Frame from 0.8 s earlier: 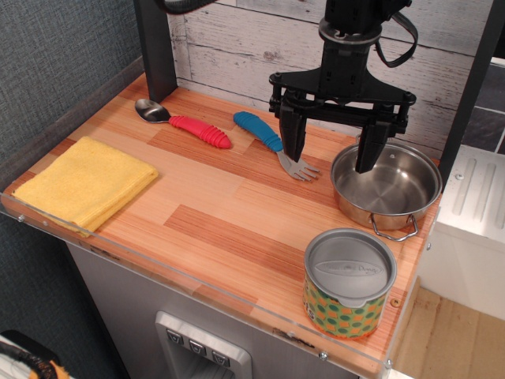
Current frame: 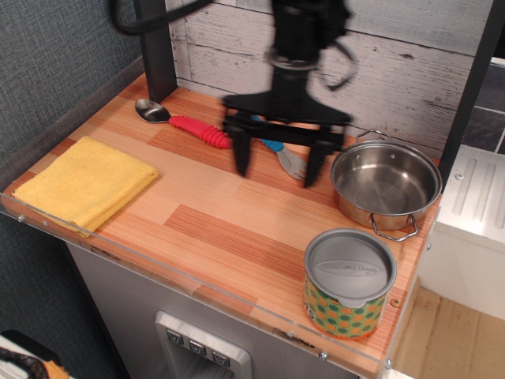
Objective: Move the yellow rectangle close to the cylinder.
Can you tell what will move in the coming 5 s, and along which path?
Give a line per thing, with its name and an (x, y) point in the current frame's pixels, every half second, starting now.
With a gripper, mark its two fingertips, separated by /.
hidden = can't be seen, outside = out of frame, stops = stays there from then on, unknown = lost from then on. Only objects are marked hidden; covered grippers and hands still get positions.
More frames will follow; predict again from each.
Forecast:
yellow folded cloth: (85, 185) (85, 185) (85, 185) (85, 185) (85, 185) (108, 193) (145, 206) (184, 220) (228, 234) (251, 242) (249, 247)
black robot gripper: (242, 176)/(308, 186) (146, 175)/(210, 173) (95, 180)/(142, 171) (83, 185)/(113, 176) (89, 188)/(104, 183) (113, 196)/(123, 193) (149, 208)/(158, 204) (188, 220)/(197, 215) (234, 234)/(242, 229) (258, 242)/(266, 236) (246, 259)/(267, 242)

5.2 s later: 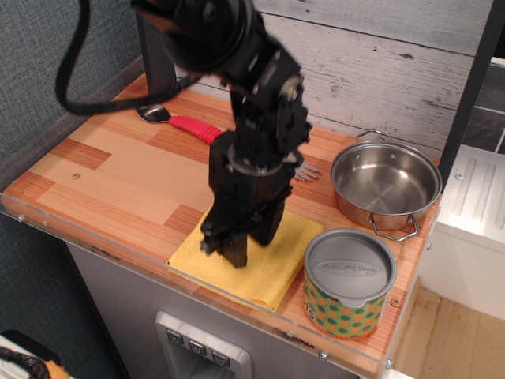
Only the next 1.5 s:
black robot gripper: (238, 267)/(266, 245) (233, 230)/(277, 199) (195, 188)/(252, 174) (165, 155)/(232, 154)

